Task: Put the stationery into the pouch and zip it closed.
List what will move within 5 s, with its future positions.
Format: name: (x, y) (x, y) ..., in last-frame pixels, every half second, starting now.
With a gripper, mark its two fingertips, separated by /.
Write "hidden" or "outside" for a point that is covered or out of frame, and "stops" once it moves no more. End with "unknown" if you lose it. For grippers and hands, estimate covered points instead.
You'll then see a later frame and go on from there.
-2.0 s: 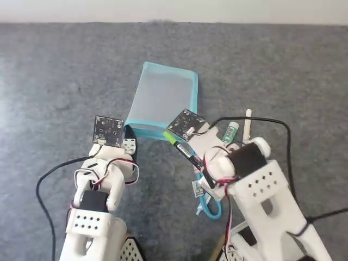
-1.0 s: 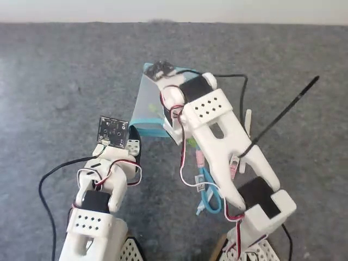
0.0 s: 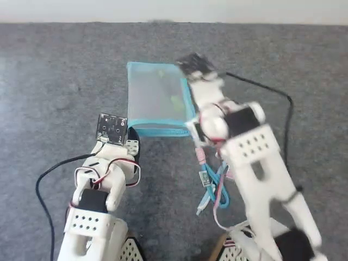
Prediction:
cream white pen: hidden hidden hidden hidden (245, 141) (245, 141) (247, 141) (242, 139) (232, 136) (209, 141) (189, 149)
right gripper: (198, 129)/(212, 123) (226, 152)/(240, 149) (230, 153)/(244, 150) (234, 153)/(248, 152) (238, 154)/(251, 153) (239, 153)/(252, 152) (242, 148)/(251, 148) (240, 147)/(246, 146) (233, 149)/(239, 147) (214, 156)/(220, 152) (197, 162)/(203, 156)

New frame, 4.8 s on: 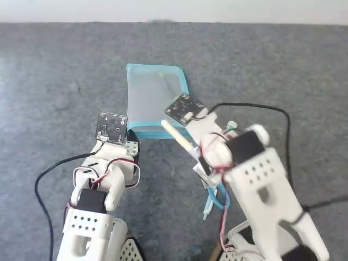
blue mesh zipper pouch: (159, 102) (159, 102) (159, 102) (159, 102) (157, 100) (154, 99) (153, 98) (151, 102) (150, 105) stops
green and black marker: (171, 92) (171, 92) (171, 92) (171, 92) hidden (165, 90) (164, 91) (157, 94) (151, 96) stops
cream white pen: (189, 147) (188, 150) (188, 154) (181, 143) (169, 124) (163, 117) (160, 117) (148, 122) (139, 126) stops
left gripper: (127, 130)/(130, 128) (127, 130)/(130, 128) (127, 130)/(130, 128) (127, 130)/(130, 129) (127, 130)/(130, 129) (127, 130)/(130, 129) (123, 126)/(128, 124) (105, 124)/(114, 122) (91, 122)/(104, 121) (93, 124)/(105, 122) (94, 125)/(106, 123)
right gripper: (198, 161)/(203, 156) (197, 163)/(202, 157) (196, 165)/(201, 159) (185, 150)/(191, 145) (168, 128)/(175, 123) (173, 119)/(186, 111) (209, 159)/(224, 152) (199, 161)/(213, 153) (188, 160)/(200, 152) (180, 160)/(191, 152) (181, 161)/(188, 155)

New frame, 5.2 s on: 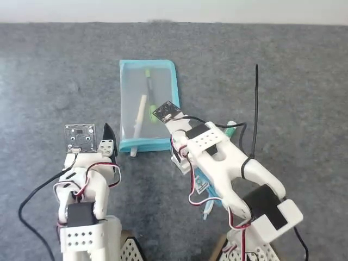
green and black marker: (151, 96) (150, 100) (149, 104) (148, 108) hidden hidden hidden hidden hidden (144, 113) hidden
cream white pen: (139, 126) (148, 126) (157, 127) (166, 127) hidden (163, 138) (160, 134) (160, 132) (156, 133) (151, 130) (127, 116)
left gripper: (94, 125)/(106, 123) (111, 130)/(127, 133) (128, 136)/(148, 144) (146, 142)/(170, 154) (130, 134)/(158, 140) (120, 127)/(154, 135) (117, 127)/(154, 135) (126, 131)/(163, 142) (133, 129)/(167, 141) (125, 126)/(160, 135) (105, 122)/(129, 126)
right gripper: (182, 159)/(186, 156) (185, 147)/(189, 144) (187, 135)/(192, 132) (190, 123)/(196, 120) (173, 114)/(179, 110) (164, 110)/(170, 106) (163, 100)/(169, 96) (162, 97)/(167, 93) (162, 96)/(167, 92) (163, 97)/(168, 93) (212, 107)/(217, 105)

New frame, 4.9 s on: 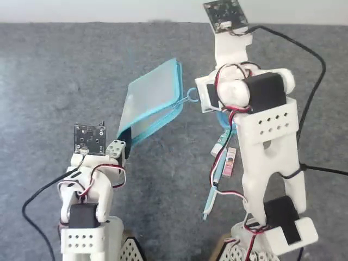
blue mesh zipper pouch: (152, 102) (150, 113) (148, 111) (147, 109) (146, 107) (145, 107) (145, 107) (151, 106) (159, 105) (165, 105) (159, 106)
cream white pen: (128, 116) (123, 115) (121, 113) (118, 112) (116, 111) (116, 110) (116, 110) hidden hidden hidden hidden
pink rectangular eraser: (229, 163) (229, 163) (230, 163) (231, 163) (225, 163) (207, 162) (190, 161) hidden hidden hidden hidden
left gripper: (103, 121)/(130, 126) (114, 128)/(121, 129) (112, 129)/(118, 129) (111, 129)/(116, 128) (111, 130)/(115, 128) (112, 130)/(116, 129) (112, 131)/(117, 130) (121, 133)/(125, 133) (131, 136)/(136, 136) (138, 138)/(142, 138) (127, 136)/(131, 136)
right gripper: (213, 101)/(217, 99) (210, 131)/(217, 128) (216, 143)/(224, 140) (223, 154)/(232, 153) (221, 163)/(230, 160) (207, 166)/(215, 162) (193, 170)/(200, 163) (178, 161)/(186, 153) (164, 148)/(172, 140) (157, 139)/(166, 131) (177, 149)/(188, 142)

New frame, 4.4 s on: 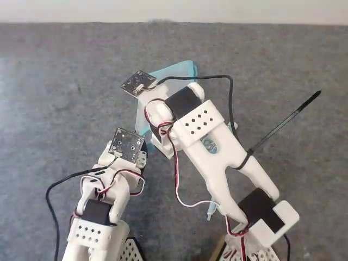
blue mesh zipper pouch: (166, 104) (160, 106) (154, 108) (148, 109) (142, 108) stops
light blue pen: (218, 184) (218, 184) (218, 184) (218, 184) (217, 184) (222, 184) (246, 151) (245, 152) (244, 153) (237, 155) (210, 161)
left gripper: (140, 139)/(144, 139) (129, 136)/(134, 136) (118, 134)/(123, 134) (108, 132)/(113, 131) (104, 131)/(109, 130) stops
right gripper: (153, 138)/(162, 129) (173, 147)/(184, 140) (194, 156)/(206, 150) (214, 165)/(228, 160) (209, 178)/(223, 172) (218, 175)/(226, 172) (241, 142)/(250, 141) (241, 149)/(249, 148) (240, 156)/(248, 155) (236, 163)/(243, 162) (216, 174)/(223, 170)

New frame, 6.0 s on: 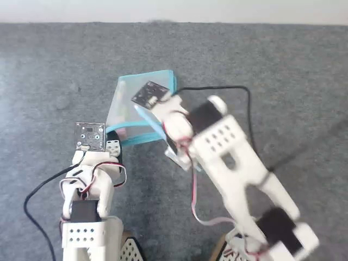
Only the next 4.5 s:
blue mesh zipper pouch: (143, 108) (144, 107) (144, 106) (150, 106) (154, 106) (153, 105) (153, 104) (152, 108) (149, 110) (148, 110)
green and black marker: (121, 103) (121, 103) (122, 103) (128, 102) (133, 102) (133, 102) hidden (130, 101) stops
cream white pen: (116, 105) (116, 105) (117, 104) (123, 104) (128, 103) (128, 103) (126, 103) (125, 104) (122, 104) (121, 104)
pink rectangular eraser: (120, 129) (121, 129) (121, 128) (128, 129) (134, 130) (134, 130) (135, 130) (135, 131) (130, 132) (128, 132)
light blue pen: (167, 138) (179, 149) (184, 177) (185, 163) (183, 147) (165, 125) (145, 122) (142, 125) (138, 126) (136, 126)
left gripper: (108, 131)/(113, 130) (109, 133)/(114, 132) (109, 131)/(114, 129) (118, 133)/(123, 132) (125, 134)/(129, 133) (125, 134)/(130, 133) (126, 134)/(130, 133) (125, 135)/(130, 134) (118, 134)/(122, 133) (116, 134)/(120, 133)
right gripper: (172, 149)/(178, 144) (184, 160)/(190, 154) (192, 187)/(196, 180) (188, 169)/(193, 163) (182, 151)/(187, 145) (166, 133)/(173, 127) (147, 133)/(157, 126) (199, 129)/(217, 125) (208, 139)/(229, 135) (216, 136)/(228, 137)

